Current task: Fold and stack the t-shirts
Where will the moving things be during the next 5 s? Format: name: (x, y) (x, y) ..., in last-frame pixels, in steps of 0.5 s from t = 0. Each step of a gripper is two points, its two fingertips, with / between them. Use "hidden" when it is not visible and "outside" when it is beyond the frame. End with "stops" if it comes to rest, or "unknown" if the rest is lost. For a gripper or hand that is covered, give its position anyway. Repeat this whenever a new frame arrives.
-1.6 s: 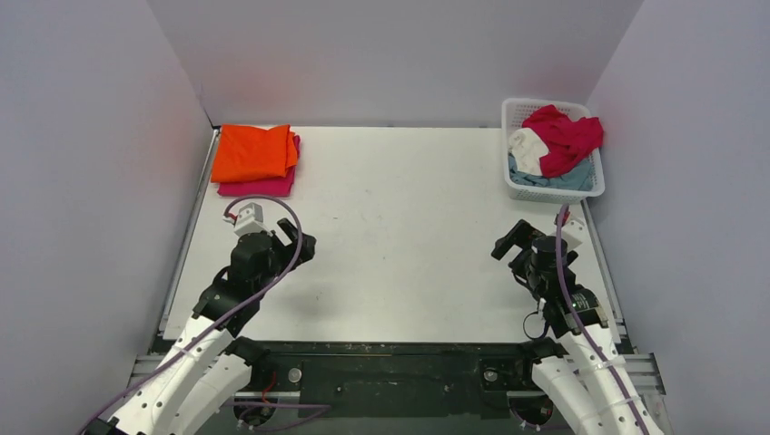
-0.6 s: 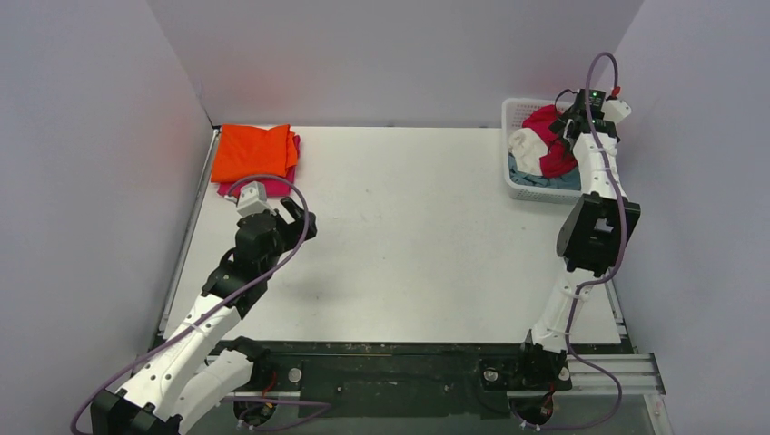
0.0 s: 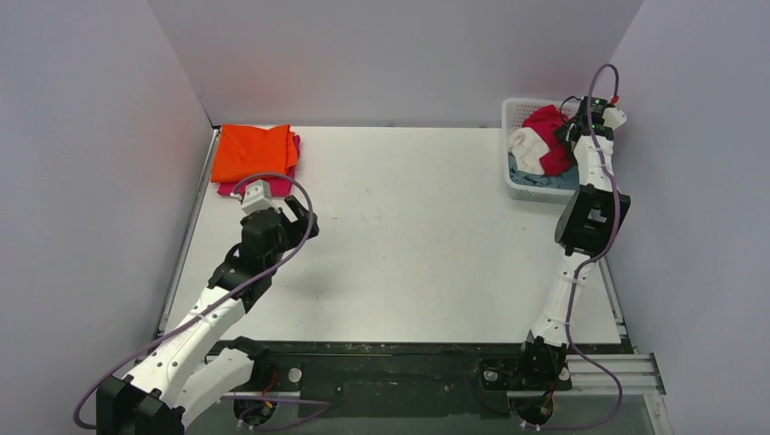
red t-shirt: (562, 137) (530, 127) (499, 117) (454, 142) (435, 189) (417, 235) (411, 249) (411, 249) (411, 249) (411, 249) (401, 231)
robot's left gripper: (284, 226)/(313, 213) (285, 226)/(314, 213) (280, 222)/(309, 210) (262, 244)/(288, 225) (252, 258)/(278, 236) (285, 280)/(307, 264) (301, 287)/(317, 275) (311, 278)/(311, 278) (311, 273)/(311, 273) (309, 272)/(309, 272) (286, 199)/(286, 199)
robot's right gripper: (563, 138)/(572, 148) (565, 129)/(566, 130) (534, 59)/(535, 60) (393, 112)/(394, 111) (439, 181)/(452, 183) (489, 217)/(521, 227) (436, 230)/(462, 230) (431, 235)/(450, 235) (442, 228)/(448, 228) (450, 232)/(450, 232) (508, 164)/(508, 164)

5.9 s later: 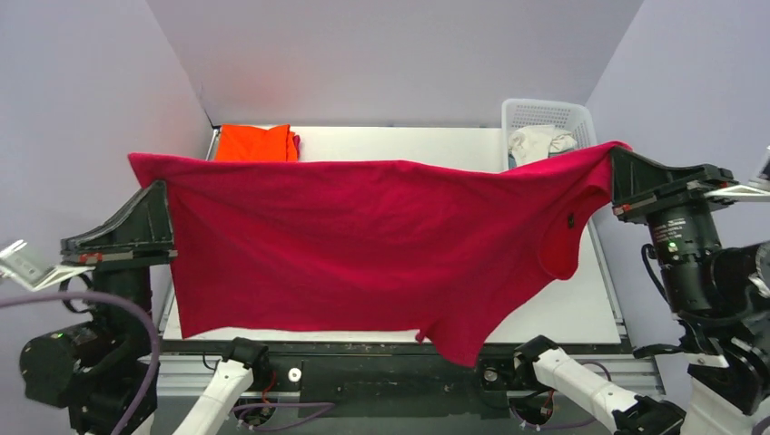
red t-shirt: (379, 245) (399, 252) (415, 255) (419, 256) (413, 242) (405, 230) (403, 227) stops
robot's left gripper: (160, 171)/(160, 171) (256, 218)/(279, 201) (259, 221)/(285, 203) (313, 281)/(339, 268) (309, 249)/(332, 232) (289, 237)/(313, 219) (269, 271)/(286, 254) (284, 257)/(286, 255) (284, 260)/(284, 260) (283, 261)/(283, 261) (281, 253)/(281, 253)
robot's right gripper: (609, 133)/(609, 133) (497, 163)/(500, 164) (466, 157)/(498, 166) (473, 250)/(503, 262) (459, 246)/(488, 257) (458, 219)/(488, 231) (486, 260)/(516, 278) (485, 262)/(514, 280) (474, 278)/(500, 289) (471, 284)/(485, 290) (477, 277)/(477, 277)

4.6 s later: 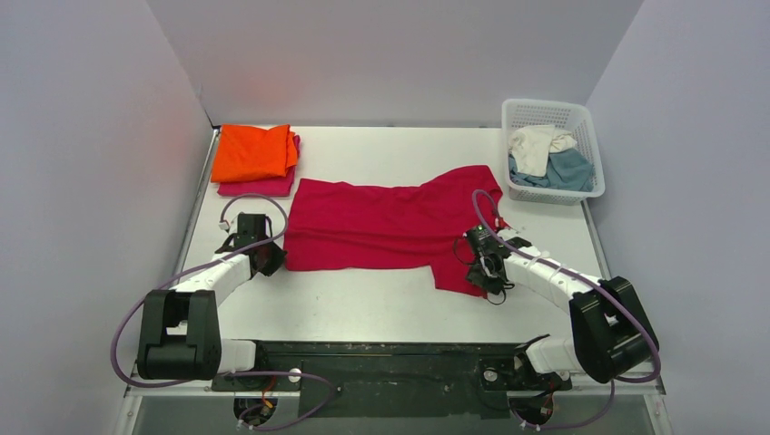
red t-shirt: (403, 227) (398, 224) (402, 192) (415, 202) (412, 264) (399, 270) (393, 255) (389, 249) stops
robot's left gripper: (283, 261)/(283, 261) (277, 234)/(277, 234) (223, 120)/(223, 120) (152, 106)/(152, 106) (213, 150)/(213, 150) (281, 200)/(281, 200) (288, 171)/(288, 171) (291, 158)/(291, 158) (291, 160)/(291, 160) (282, 135)/(303, 121) (312, 178)/(338, 167)
robot's right gripper: (474, 284)/(482, 288) (479, 252)/(479, 252) (546, 137)/(546, 137) (647, 104)/(647, 104) (603, 136)/(603, 136) (497, 164)/(497, 164) (468, 158)/(468, 158) (462, 151)/(462, 151) (464, 153)/(464, 153) (456, 120)/(476, 128) (439, 159)/(460, 169)

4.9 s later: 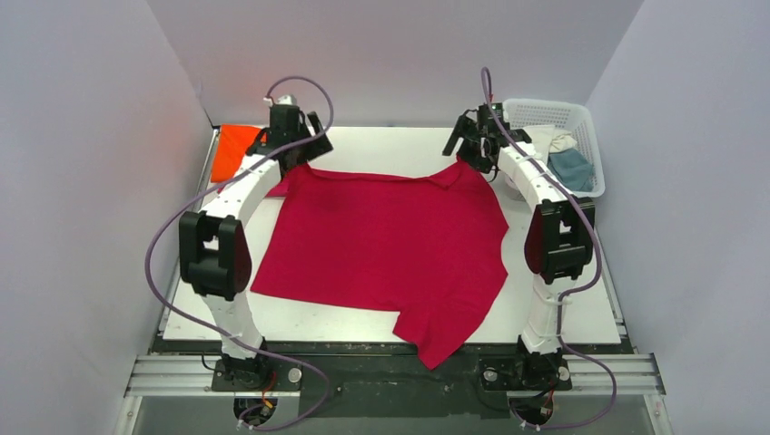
red t-shirt: (389, 249) (389, 249) (392, 239) (389, 237) (390, 239) (392, 252) (397, 268) (397, 277) stops
robot's left gripper: (304, 156)/(329, 144) (316, 236)/(342, 225) (315, 236)/(341, 226) (312, 239)/(339, 229) (308, 248)/(336, 237) (309, 254)/(335, 241) (304, 286)/(330, 272) (329, 246)/(354, 235) (328, 255)/(354, 246) stops
robot's right gripper: (445, 153)/(466, 162) (430, 174)/(449, 186) (421, 151)/(438, 165) (413, 99)/(428, 116) (437, 169)/(458, 181) (451, 241)/(470, 254) (479, 285)/(500, 302) (435, 196)/(454, 210) (418, 188)/(434, 202) (410, 169)/(425, 183) (385, 149)/(400, 160)

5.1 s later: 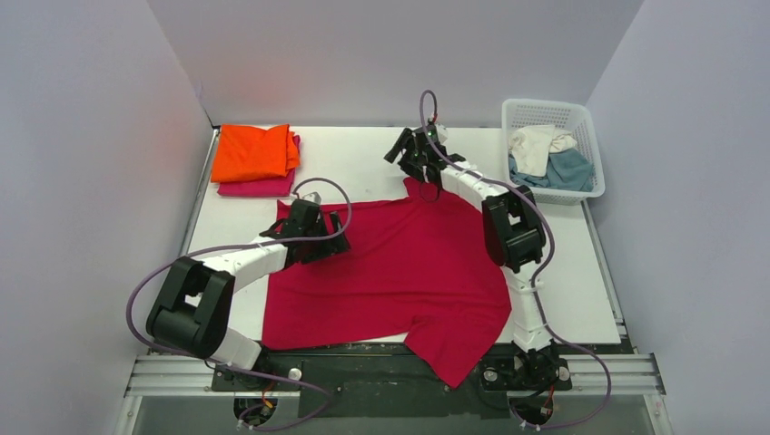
red t-shirt: (393, 276) (396, 275) (397, 273) (397, 273) (397, 272) (396, 269) (395, 267) (395, 265) (395, 258) (396, 250) (398, 241)
robot's left gripper: (322, 254)/(349, 246) (293, 222)/(319, 207) (299, 203)/(323, 190) (292, 207)/(317, 193) (294, 212)/(319, 198) (287, 168)/(311, 153) (298, 201)/(328, 190) (301, 224)/(329, 214) (311, 192)/(338, 182) (325, 176)/(351, 166) (308, 188)/(337, 177)
robot's right gripper: (388, 156)/(405, 166) (428, 196)/(455, 204) (443, 211)/(469, 220) (446, 215)/(473, 224) (447, 215)/(473, 223) (450, 215)/(476, 223) (450, 208)/(478, 214) (446, 214)/(473, 219) (456, 190)/(481, 197) (465, 167)/(487, 178) (444, 159)/(473, 164)

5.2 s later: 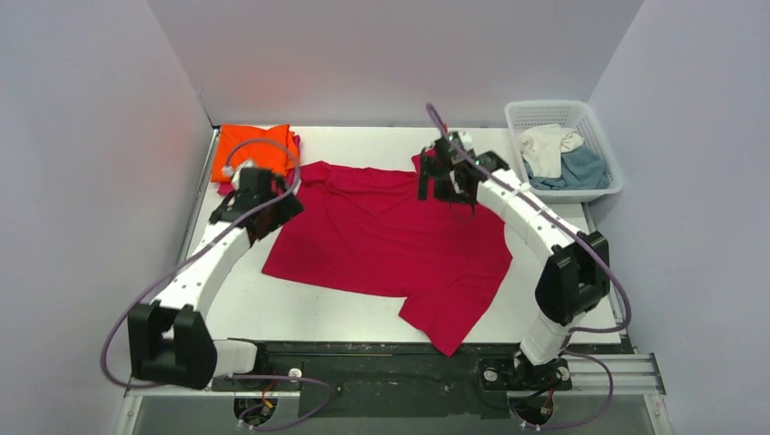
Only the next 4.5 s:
robot's left gripper: (272, 227)/(299, 208) (257, 277)/(269, 259) (266, 260)/(266, 260) (262, 275)/(262, 275) (265, 302)/(265, 302) (270, 306)/(270, 306) (270, 276)/(270, 276) (272, 266)/(273, 265) (277, 329)/(286, 319) (276, 331)/(287, 316)
robot's right gripper: (424, 197)/(454, 198) (426, 315)/(451, 310) (431, 341)/(451, 336) (445, 337)/(445, 337) (476, 346)/(476, 346) (483, 335)/(483, 335) (481, 276)/(481, 276) (476, 247)/(476, 247) (477, 266)/(477, 266) (475, 266)/(475, 266)

